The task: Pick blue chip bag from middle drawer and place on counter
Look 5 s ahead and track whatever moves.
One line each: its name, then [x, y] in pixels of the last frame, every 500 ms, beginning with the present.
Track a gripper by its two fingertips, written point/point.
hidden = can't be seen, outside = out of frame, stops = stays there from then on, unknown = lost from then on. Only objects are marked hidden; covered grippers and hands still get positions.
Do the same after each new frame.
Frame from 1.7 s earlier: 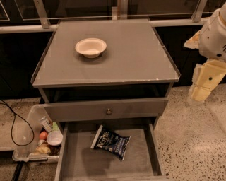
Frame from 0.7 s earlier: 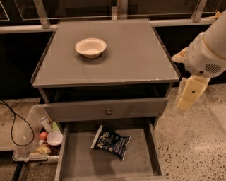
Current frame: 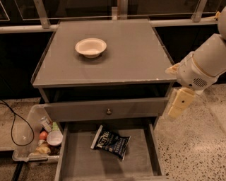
robot gripper: [166, 71]/[171, 118] [158, 85]/[159, 132] [150, 99]/[146, 145] [146, 107]/[141, 150] [143, 108]/[138, 152] [126, 117]/[123, 160] [118, 123]/[115, 163] [115, 127]/[111, 165] [116, 126]/[111, 162] [117, 127]/[111, 162] [115, 130]/[109, 164]

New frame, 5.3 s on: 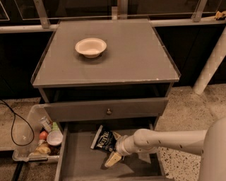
blue chip bag: [111, 142] [111, 142] [111, 142] [110, 143] [108, 144] [107, 144] [106, 143] [110, 143] [118, 140] [126, 135] [131, 127]
robot gripper: [113, 132]/[106, 166] [113, 132]/[106, 165] [116, 131]/[108, 163] [117, 132]/[110, 160] [115, 136]/[110, 153] [114, 137]/[110, 152] [114, 137]/[110, 151] [118, 138]/[114, 150] [126, 135]/[122, 148] [134, 131]/[131, 143] [140, 122]/[138, 135]

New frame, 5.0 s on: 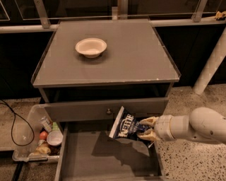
blue chip bag: [131, 127] [132, 126] [133, 122] [133, 108] [132, 103] [128, 95] [121, 72] [119, 60] [120, 54] [123, 52] [127, 49]
robot gripper: [140, 122]/[138, 135] [140, 122]/[138, 135] [142, 116]/[141, 131] [143, 100]/[142, 118] [141, 95]/[141, 113] [137, 87]/[136, 105] [131, 65]/[129, 81] [129, 55]/[126, 69] [131, 50]/[127, 63] [134, 49]/[129, 61] [138, 48]/[132, 58]

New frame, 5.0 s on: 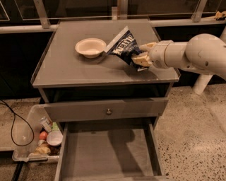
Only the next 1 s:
blue chip bag: [127, 49] [128, 51] [131, 56]

